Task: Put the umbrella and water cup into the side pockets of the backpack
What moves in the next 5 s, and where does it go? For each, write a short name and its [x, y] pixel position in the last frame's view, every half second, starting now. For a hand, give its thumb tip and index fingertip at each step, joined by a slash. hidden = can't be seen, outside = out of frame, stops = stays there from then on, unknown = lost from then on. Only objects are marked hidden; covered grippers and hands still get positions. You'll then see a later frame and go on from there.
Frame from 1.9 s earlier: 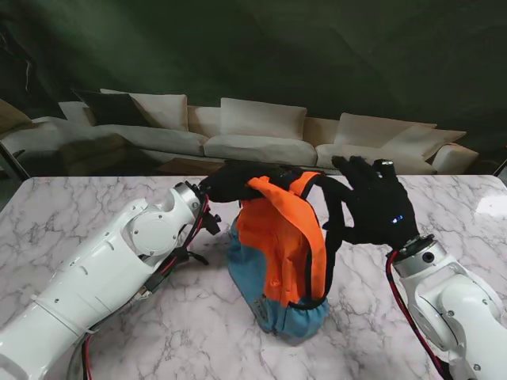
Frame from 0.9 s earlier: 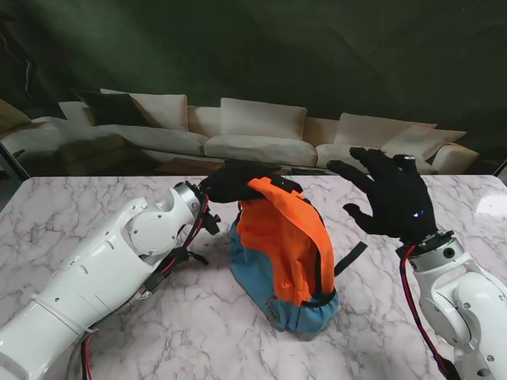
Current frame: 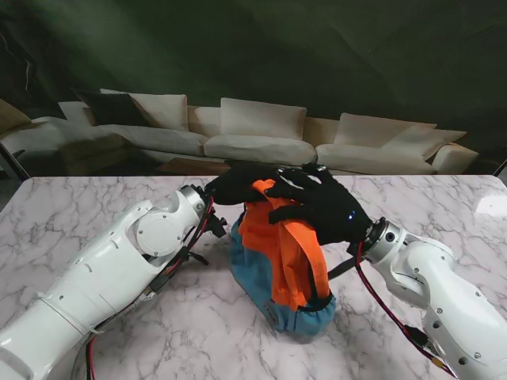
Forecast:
orange and blue backpack: [283, 261] [277, 268] [255, 260] [279, 244] [285, 239] [282, 239] [281, 237] [284, 236] [284, 236] [284, 239] [288, 245]
left hand: [268, 196]/[299, 185] [263, 208]/[288, 188] [239, 183]/[247, 158] [252, 192]/[261, 158] [266, 211]/[272, 163] [277, 227]/[279, 169] [277, 217]/[273, 192] [271, 215]/[269, 192] [269, 216]/[268, 192] [269, 221]/[268, 196] [261, 228]/[271, 196]
right hand: [269, 219]/[265, 192] [269, 226]/[274, 207] [303, 214]/[284, 191] [312, 203]/[299, 177] [309, 199]/[297, 171] [299, 198]/[286, 173] [290, 210]/[273, 182] [290, 216]/[282, 164] [320, 234]/[304, 180] [297, 222]/[299, 190] [285, 230]/[288, 200]

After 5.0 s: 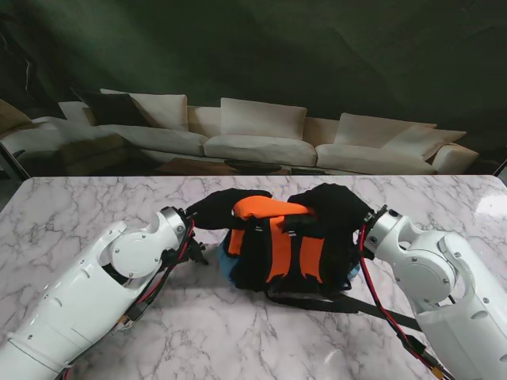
left hand: [261, 228]/[271, 196] [214, 225]/[221, 206] [229, 241]/[235, 218] [231, 253]/[236, 233] [233, 268]/[236, 244] [219, 249]/[227, 229] [219, 245]/[221, 236] [231, 251]/[235, 234] [224, 250]/[228, 235] [214, 249]/[219, 234] [188, 245]/[198, 223]

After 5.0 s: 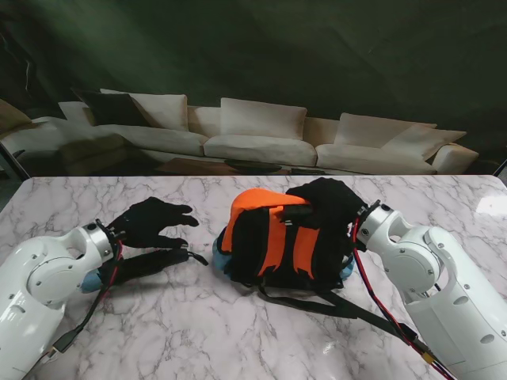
black folded umbrella: [135, 267] [135, 267] [135, 267] [135, 267] [135, 267] [136, 266] [133, 261] [133, 230] [141, 179] [203, 203] [217, 209]
left hand: [188, 245]/[198, 223] [145, 274]/[152, 234] [133, 288]/[135, 251] [127, 291]/[130, 257] [123, 290]/[128, 258] [121, 283]/[128, 256] [122, 279]/[123, 252] [120, 250]/[117, 223] [133, 206]/[125, 176] [189, 226]/[185, 196] [211, 237]/[206, 206]

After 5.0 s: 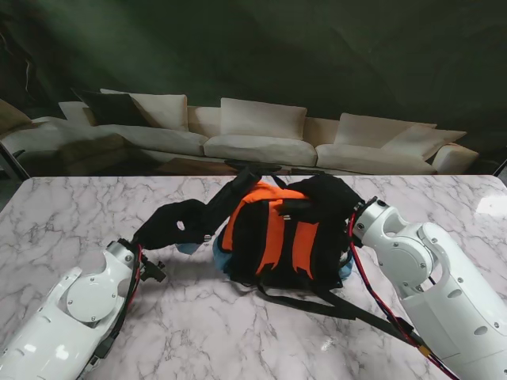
black folded umbrella: [217, 209] [222, 204] [225, 192] [237, 191] [239, 198] [234, 205] [237, 207] [226, 213] [221, 222] [221, 225] [225, 216]
left hand: [211, 237]/[206, 206] [222, 235]/[216, 203] [226, 224]/[219, 191] [236, 220]/[234, 188] [235, 226]/[237, 195] [232, 230]/[231, 198] [236, 228]/[237, 199] [232, 237]/[232, 200] [232, 247]/[231, 209] [231, 250]/[233, 214] [233, 243]/[236, 201]
right hand: [283, 216]/[286, 188] [282, 216]/[285, 187] [279, 215]/[283, 187] [278, 214]/[281, 186] [278, 215]/[280, 186] [277, 214]/[280, 186] [277, 214]/[279, 186] [276, 215]/[278, 187] [274, 216]/[277, 188] stops

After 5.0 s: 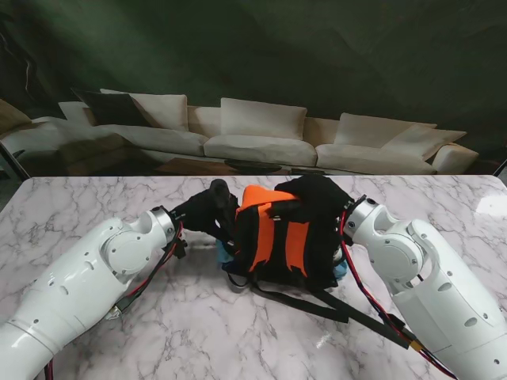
black folded umbrella: [225, 216] [225, 216] [219, 216] [220, 217] [220, 221] [220, 221] [221, 215] [223, 215] [216, 225] [217, 226] [220, 224]
left hand: [233, 243]/[236, 201] [227, 244]/[235, 202] [226, 241]/[235, 204] [227, 242]/[233, 205] [223, 244]/[231, 209] [221, 242]/[226, 210] [223, 235]/[221, 204] [224, 236]/[224, 207] [219, 250]/[216, 221] [217, 249]/[215, 219] [218, 233]/[220, 204]

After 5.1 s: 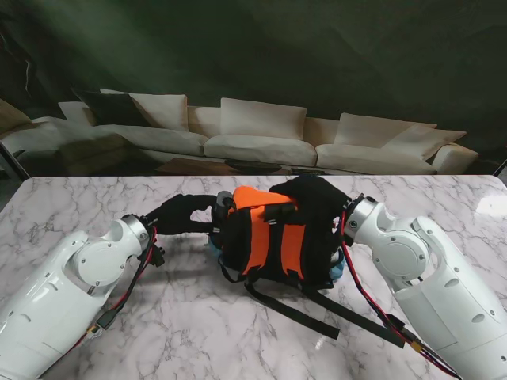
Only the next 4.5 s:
orange and blue backpack: [276, 236] [279, 235] [275, 236] [270, 249] [271, 253] [271, 253] [271, 256] stops
black folded umbrella: [221, 223] [227, 223] [219, 226] [213, 232] [212, 240] [212, 240] [210, 245] stops
left hand: [219, 230]/[221, 201] [223, 228]/[229, 208] [217, 234]/[223, 211] [202, 205]/[206, 189] [196, 204]/[197, 186] [197, 208]/[197, 189] [196, 208]/[194, 186] [195, 206]/[193, 185] [198, 207]/[196, 189] [202, 211]/[200, 195]
right hand: [268, 221]/[269, 190] [269, 220]/[271, 188] [268, 218]/[270, 186] [266, 221]/[267, 187] [267, 224]/[264, 191] [270, 226]/[253, 183] [294, 184]/[283, 137] [332, 160]/[329, 129] [342, 197]/[344, 176] [329, 215]/[330, 198]

